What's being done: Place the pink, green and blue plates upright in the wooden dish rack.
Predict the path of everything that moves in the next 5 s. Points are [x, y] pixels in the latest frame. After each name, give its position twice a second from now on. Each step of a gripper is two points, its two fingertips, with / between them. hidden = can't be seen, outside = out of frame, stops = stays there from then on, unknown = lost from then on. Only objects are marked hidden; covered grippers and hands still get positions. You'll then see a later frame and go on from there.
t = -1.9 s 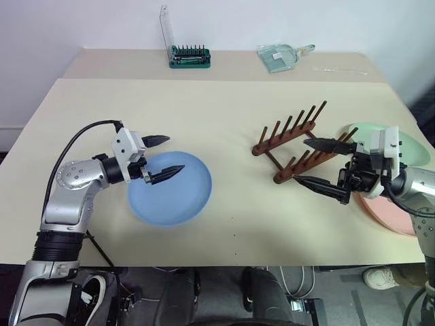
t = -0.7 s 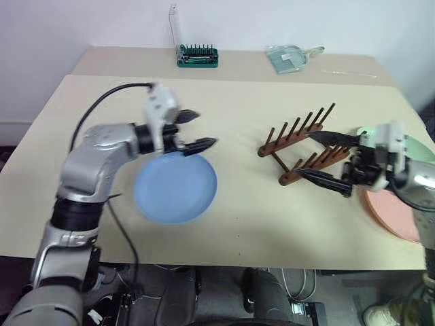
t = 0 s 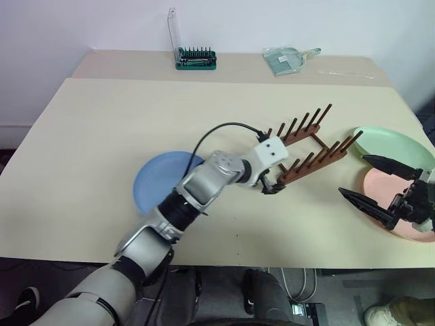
wooden dish rack: [304, 147] [305, 147] [306, 147] [294, 144] [291, 153] [299, 162] [299, 162] [299, 162] [300, 160] [292, 141] [288, 126]
left gripper: [277, 166]/[285, 186] [280, 166]/[287, 181] [283, 165]/[290, 177] [265, 165]/[270, 175] [257, 171]/[261, 182] [256, 170]/[263, 194] [243, 133]/[252, 150] [271, 184]/[273, 190] [279, 186]/[280, 190] [272, 164]/[273, 168] [261, 148]/[261, 152]
right gripper: [361, 156]/[338, 188] [361, 154]/[336, 186] [361, 152]/[334, 184] [360, 148]/[334, 180] [354, 146]/[329, 178] [351, 146]/[326, 179] [336, 153]/[322, 175] [319, 189]/[316, 194] [313, 190]/[312, 193] [303, 166]/[301, 169] [297, 149]/[295, 152]

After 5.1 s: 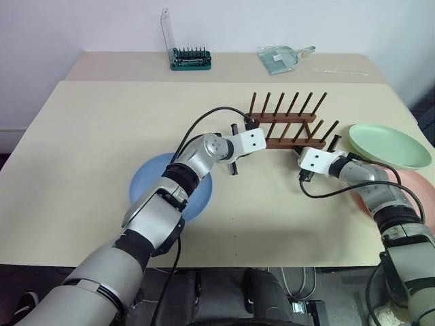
pink plate: [404, 202] [404, 202] [404, 202] [404, 202] [403, 202] [385, 196] [361, 114] [363, 56] [352, 64] [347, 80] [331, 101]
green plate: [392, 148] [392, 148] [392, 148] [392, 148] [389, 147] [381, 149] stops
left gripper: [258, 145]/[259, 149] [259, 142]/[263, 158] [239, 126]/[242, 154] [236, 122]/[236, 154] [235, 122]/[238, 153] [233, 120]/[237, 151] [231, 110]/[236, 140] [226, 101]/[233, 132] [220, 103]/[229, 135] stops
right gripper: [296, 147]/[294, 149] [309, 154]/[300, 166] [370, 160]/[345, 183] [386, 199]/[365, 215] [383, 214]/[377, 221] [382, 209]/[376, 215] [382, 110]/[378, 113] [398, 33]/[395, 36] [381, 43]/[377, 46] [371, 61]/[367, 63] [359, 76]/[355, 77]

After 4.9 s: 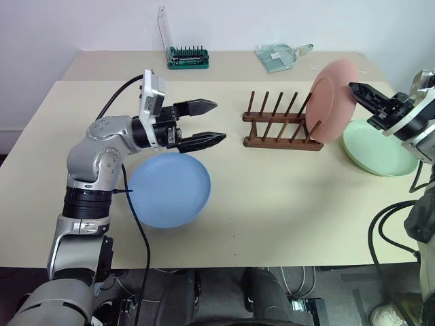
green plate: [381, 149] [381, 149] [381, 149] [377, 147] [409, 111] hidden [336, 41] [327, 56] [311, 81] [297, 100] [296, 98]
left gripper: [217, 105]/[227, 135] [217, 104]/[226, 134] [220, 104]/[229, 134] [222, 127]/[229, 160] [224, 135]/[230, 169] [226, 132]/[232, 165] [222, 130]/[230, 162] [220, 130]/[228, 161] [219, 129]/[227, 160] [220, 128]/[228, 160] [215, 128]/[224, 158]
right gripper: [352, 82]/[349, 84] [389, 50]/[381, 48] [409, 117]/[379, 125] [374, 146]/[355, 154] [384, 122]/[375, 128] [411, 36]/[405, 40] [376, 24]/[371, 26] [350, 37]/[345, 38] [328, 65]/[323, 66] [317, 71]/[311, 72] [321, 69]/[310, 75]

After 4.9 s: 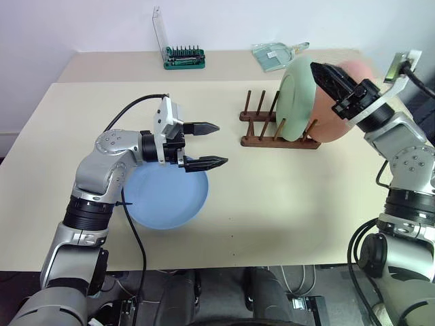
blue plate: [171, 189] [171, 189] [171, 189] [169, 190] [172, 177] [178, 88] [190, 4] [238, 10] hidden hidden [282, 25]
left gripper: [220, 128]/[228, 160] [196, 124]/[207, 151] [158, 149]/[159, 160] [145, 171]/[141, 174] [147, 167]/[144, 169] [150, 98]/[149, 102] [165, 37]/[166, 42] [199, 41]/[201, 46] [194, 42]/[205, 48] [178, 42]/[202, 49] [171, 74]/[191, 95]
right gripper: [324, 63]/[311, 63] [312, 93]/[307, 122] [292, 118]/[290, 156] [283, 127]/[281, 164] [283, 127]/[280, 163] [277, 86]/[264, 132] [250, 45]/[236, 100] [242, 51]/[241, 81] [261, 31]/[259, 46] [287, 5]/[280, 8] [290, 15]/[285, 16]

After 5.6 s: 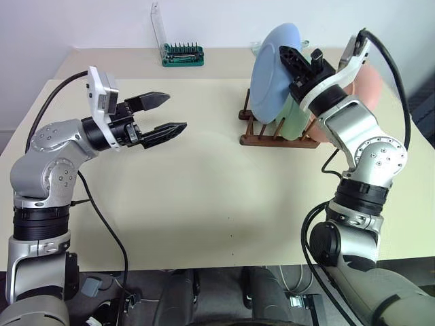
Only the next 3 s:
pink plate: [343, 104] [343, 104] [343, 104] [339, 103] [335, 101] [330, 99] [329, 99]
blue plate: [275, 73] [267, 90] [265, 94] stops
left gripper: [171, 96]/[187, 124] [171, 97]/[188, 124] [176, 98]/[192, 126] [184, 102]/[199, 132] [193, 107]/[207, 137] [202, 112]/[215, 143] [192, 106]/[206, 136]
right gripper: [284, 46]/[279, 48] [276, 51]/[267, 51] [298, 10]/[287, 10] [322, 21]/[313, 22] [345, 47]/[337, 48] [367, 73]/[362, 75] [374, 18]/[363, 34]

